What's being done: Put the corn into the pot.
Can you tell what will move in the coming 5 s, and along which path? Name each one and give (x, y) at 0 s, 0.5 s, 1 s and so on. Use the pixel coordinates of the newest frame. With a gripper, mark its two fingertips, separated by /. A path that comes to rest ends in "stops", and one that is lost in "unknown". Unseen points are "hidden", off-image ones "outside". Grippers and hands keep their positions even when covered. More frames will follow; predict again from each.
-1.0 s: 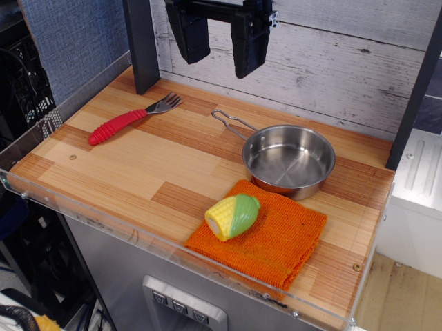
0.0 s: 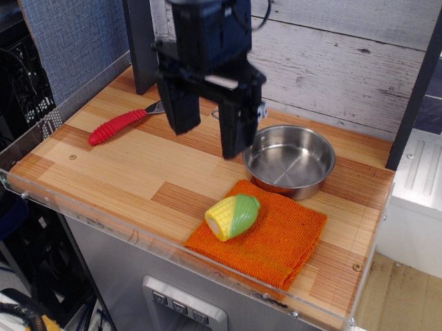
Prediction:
yellow and green toy corn: (233, 217) (233, 217) (233, 217) (234, 222) (237, 225) (227, 228) (225, 226) (246, 170) (301, 124) (287, 160) (282, 168)
black robot gripper: (186, 131)/(236, 154) (192, 175)/(240, 203) (222, 191)/(267, 218) (232, 200)/(260, 218) (247, 203)/(259, 208) (228, 208)/(258, 226) (215, 218)/(251, 241) (235, 158)/(276, 181) (289, 120)/(329, 134) (277, 157)/(314, 172) (260, 137)/(305, 159)

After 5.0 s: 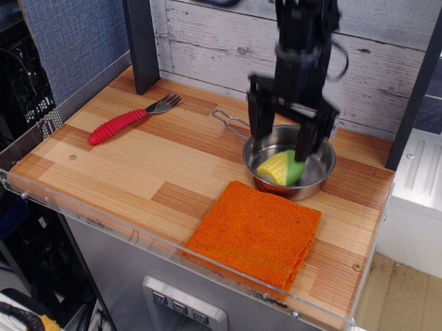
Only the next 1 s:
black robot gripper: (260, 137)/(305, 159) (225, 78)/(285, 88) (222, 55)/(272, 71)

